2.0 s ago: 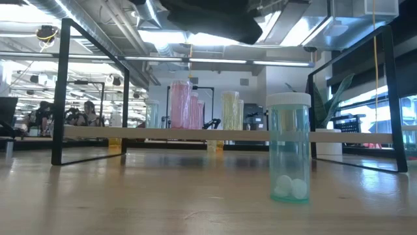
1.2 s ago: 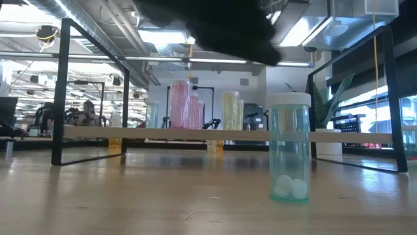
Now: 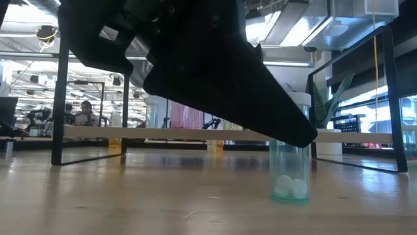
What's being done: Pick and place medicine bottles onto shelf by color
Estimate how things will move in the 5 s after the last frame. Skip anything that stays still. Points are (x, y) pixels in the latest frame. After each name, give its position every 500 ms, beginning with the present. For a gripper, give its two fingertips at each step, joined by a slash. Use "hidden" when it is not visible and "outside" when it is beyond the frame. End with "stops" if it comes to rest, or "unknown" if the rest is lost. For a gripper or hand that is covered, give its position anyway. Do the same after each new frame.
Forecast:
teal bottle with white pills: (289, 148) (289, 148) (289, 146) (280, 97) (213, 11) hidden (137, 43) (145, 67) (147, 93) (153, 82) (142, 72)
wooden shelf with black frame: (227, 123) (227, 123) (227, 123) (227, 123) (227, 123) (227, 123) (227, 123) (227, 123) (211, 123) (207, 123) (207, 123)
robot's left gripper: (302, 126)/(311, 135) (305, 125)/(310, 131) (306, 126)/(309, 130) (307, 107)/(310, 107) outside outside (142, 12)/(141, 4) (155, 62)/(157, 59) (156, 86)/(161, 84) (159, 80)/(163, 78) (139, 63)/(138, 60)

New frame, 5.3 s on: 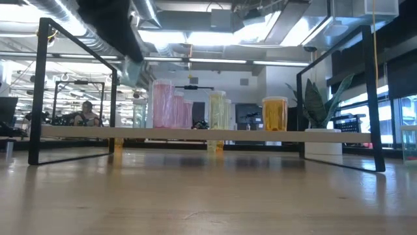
teal bottle with white pills: (132, 68) (136, 81) (149, 72) (146, 85) (143, 98) (140, 107) (137, 109) stops
robot's left gripper: (141, 64)/(141, 62) (146, 78)/(144, 74) (159, 69)/(156, 65) (161, 68)/(159, 64) (154, 94)/(151, 92) (149, 106)/(146, 104) (148, 108)/(144, 107) (149, 107)/(145, 106) (153, 100)/(147, 97) (161, 57)/(153, 48) outside

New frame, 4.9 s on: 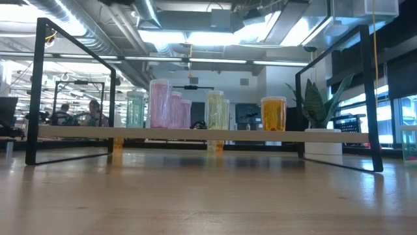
robot's left gripper: (133, 2)/outside outside outside outside outside stops
robot's right gripper: outside outside outside outside outside outside (406, 106)/outside (400, 117)/outside (405, 125)/outside (408, 125)/outside (409, 125)/outside

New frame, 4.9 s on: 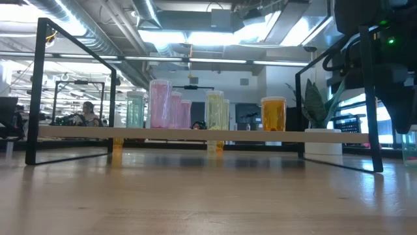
teal bottle with red and white pills: (411, 146) (414, 139) hidden hidden hidden (230, 16) (214, 99) (212, 144) (207, 144) (202, 145) (200, 145)
robot's right gripper: (408, 125)/outside (413, 121)/outside outside outside outside outside (212, 54)/(222, 65) (210, 94)/(217, 99) (202, 94)/(213, 101) (193, 87)/(214, 104) (186, 36)/(209, 70)

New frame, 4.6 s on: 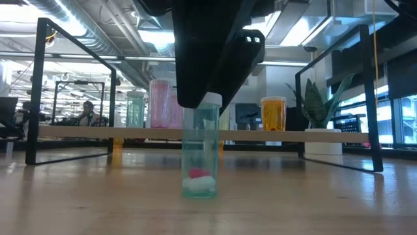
teal bottle with red and white pills: (201, 145) (200, 145) (200, 145) (200, 145) (200, 145) (200, 145) (200, 145) (200, 145) (200, 145) (201, 144) (192, 117)
robot's left gripper: outside outside outside outside (180, 88)/(162, 72) (198, 105)/(190, 95) (206, 117)/(201, 107) (213, 104)/(210, 89) (217, 108)/(218, 98) stops
robot's right gripper: (192, 86)/(213, 105) (191, 30)/(213, 63) outside outside outside outside outside outside stops

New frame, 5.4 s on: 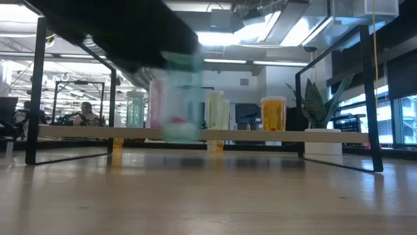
teal bottle with white pills: (136, 110) (136, 110) (136, 110) (136, 110) (136, 110) (140, 109) (147, 109) stops
teal bottle with red and white pills: (182, 90) (114, 13) (68, 19) (57, 36) (87, 52) (116, 58) (124, 42) (139, 45) (128, 76) (123, 98) (123, 99)
wooden shelf with black frame: (205, 123) (205, 123) (205, 123) (205, 123) (206, 123) (210, 123) (219, 122) stops
robot's left gripper: (203, 59)/(200, 45) outside (86, 0)/outside (59, 18)/(54, 6) (97, 39)/(96, 32) (122, 50)/(124, 45) (137, 15)/(135, 7) (154, 18)/(151, 12) (143, 57)/(140, 55) (135, 80)/(132, 80) (138, 83)/(137, 82)

